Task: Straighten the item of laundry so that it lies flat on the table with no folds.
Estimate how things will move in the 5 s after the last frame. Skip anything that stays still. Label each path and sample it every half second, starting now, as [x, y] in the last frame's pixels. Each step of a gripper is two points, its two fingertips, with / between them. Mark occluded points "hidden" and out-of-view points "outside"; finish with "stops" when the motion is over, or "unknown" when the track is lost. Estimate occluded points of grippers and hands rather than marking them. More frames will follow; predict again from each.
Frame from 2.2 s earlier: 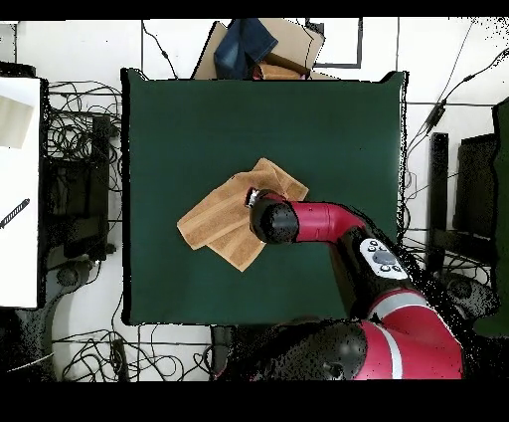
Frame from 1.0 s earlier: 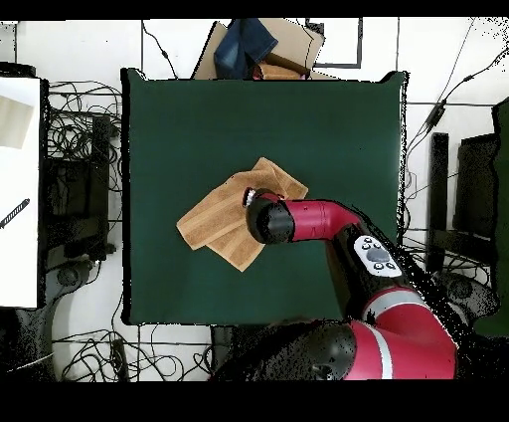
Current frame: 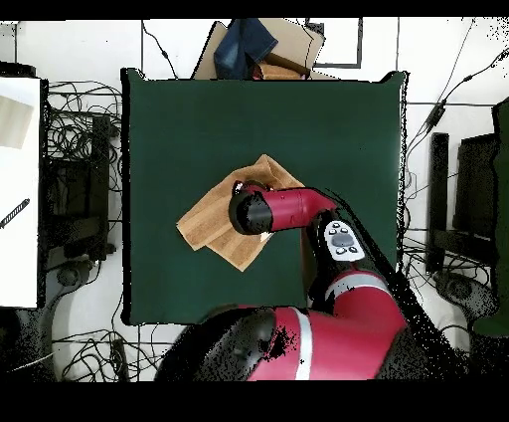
tan towel: [243, 212] [244, 210] [246, 209] [246, 209] [249, 209] [253, 207] [253, 207] [250, 205] [248, 203] [247, 197] [246, 190]
gripper: [247, 182]/[261, 183] [252, 177]/[259, 178] [255, 177]/[257, 177] [256, 178]/[257, 179] [260, 178]/[260, 178] [266, 174]/[266, 174] [261, 177]/[261, 177] [234, 166]/[234, 166] [222, 159]/[222, 159] [225, 146]/[225, 146] [228, 142]/[228, 142]

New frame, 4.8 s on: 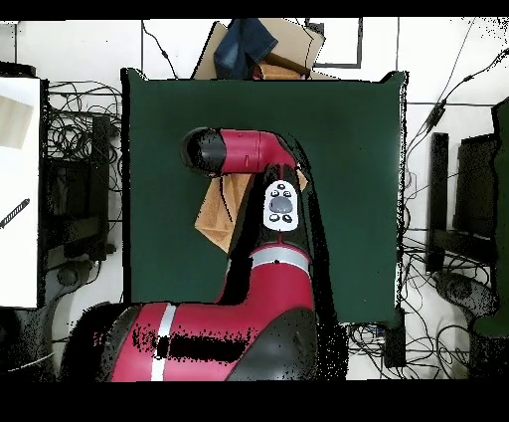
tan towel: [247, 193] [245, 184] [243, 174] [243, 163] [243, 159] stops
gripper: [228, 144]/[228, 144] [227, 135]/[227, 135] [224, 124]/[224, 124] [229, 110]/[234, 112] [223, 100]/[239, 107] [222, 102]/[238, 109] [224, 121]/[240, 127] [245, 128]/[261, 132] [270, 132]/[285, 136] [272, 144]/[287, 147] [270, 143]/[286, 146]

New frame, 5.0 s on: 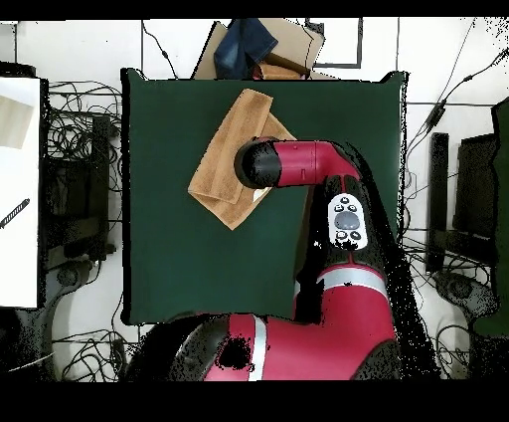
tan towel: [243, 158] [243, 158] [243, 158] [243, 158] [244, 158] [243, 158] [245, 162] [263, 177] [270, 185] stops
gripper: [270, 143]/[286, 146] [266, 146]/[280, 149] [270, 150]/[284, 153] [270, 150]/[284, 153] [278, 149]/[278, 149] [278, 149]/[278, 149] [279, 157]/[279, 157] [296, 174]/[296, 174] [300, 180]/[300, 180] [290, 189]/[290, 189] [292, 194]/[292, 194]

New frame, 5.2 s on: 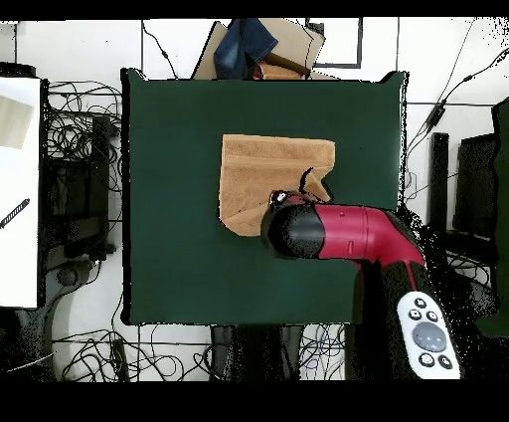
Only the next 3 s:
tan towel: [275, 184] [276, 188] [276, 193] stops
gripper: [299, 198]/[299, 198] [306, 205]/[306, 205] [295, 215]/[309, 218] [288, 219]/[303, 221] [288, 220]/[303, 222] [291, 215]/[307, 217] [298, 214]/[315, 217]

